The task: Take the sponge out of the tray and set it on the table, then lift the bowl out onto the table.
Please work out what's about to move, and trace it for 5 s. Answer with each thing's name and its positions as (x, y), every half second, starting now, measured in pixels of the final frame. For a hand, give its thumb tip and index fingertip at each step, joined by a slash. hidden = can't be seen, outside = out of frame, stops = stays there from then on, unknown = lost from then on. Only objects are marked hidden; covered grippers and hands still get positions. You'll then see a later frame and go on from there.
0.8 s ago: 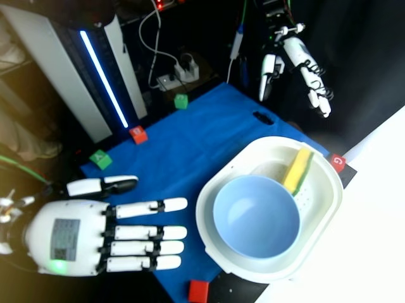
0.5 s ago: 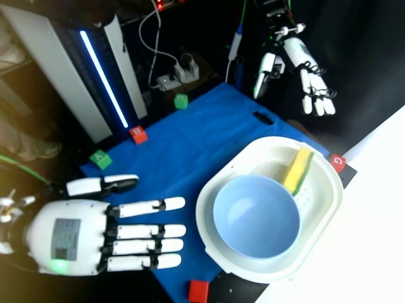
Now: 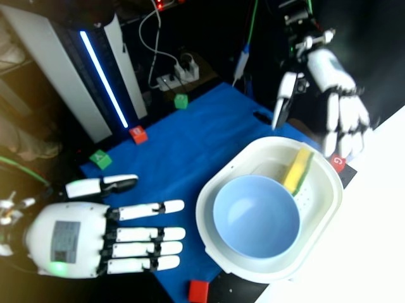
yellow and green sponge: (298, 171) (291, 152) (285, 133) (272, 118) (239, 122) (230, 133) (233, 140) stops
left robot hand: (136, 181)/(182, 205) (138, 181)/(184, 203) (140, 181)/(186, 202) (142, 180)/(188, 201) (143, 179)/(189, 200) (145, 180)/(190, 199) (149, 182)/(198, 200) (172, 181)/(230, 193) (193, 191)/(256, 198) (203, 196)/(267, 206) (210, 196)/(274, 209)
right robot hand: (275, 128)/(327, 155) (277, 120)/(313, 141) (279, 111)/(298, 127) (273, 105)/(281, 119) (237, 108)/(253, 133) (224, 98)/(258, 123) (234, 88)/(286, 100) (238, 87)/(300, 92) (234, 90)/(296, 96) (230, 93)/(290, 100) (227, 93)/(286, 104)

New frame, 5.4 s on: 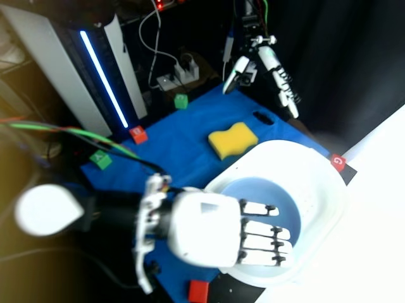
light blue bowl: (257, 219) (262, 217) (266, 218) (261, 222) (257, 230) (258, 215) (244, 188) (216, 165) (188, 143) (187, 146) (187, 149)
left robot hand: (214, 198)/(277, 212) (220, 200)/(269, 207) (223, 203)/(255, 203) (224, 198)/(247, 200) (222, 199)/(241, 202) (224, 188)/(243, 191) (211, 167)/(229, 170) (185, 146)/(202, 149) (159, 126)/(175, 129) (138, 126)/(166, 136) (117, 126)/(157, 142)
right robot hand: (225, 93)/(284, 105) (223, 94)/(281, 108) (223, 95)/(280, 109) (224, 95)/(280, 109) (225, 95)/(280, 109) (224, 95)/(280, 110) (224, 95)/(279, 109) (223, 94)/(279, 109) (223, 93)/(278, 108) (221, 87)/(280, 107) (220, 81)/(282, 105)

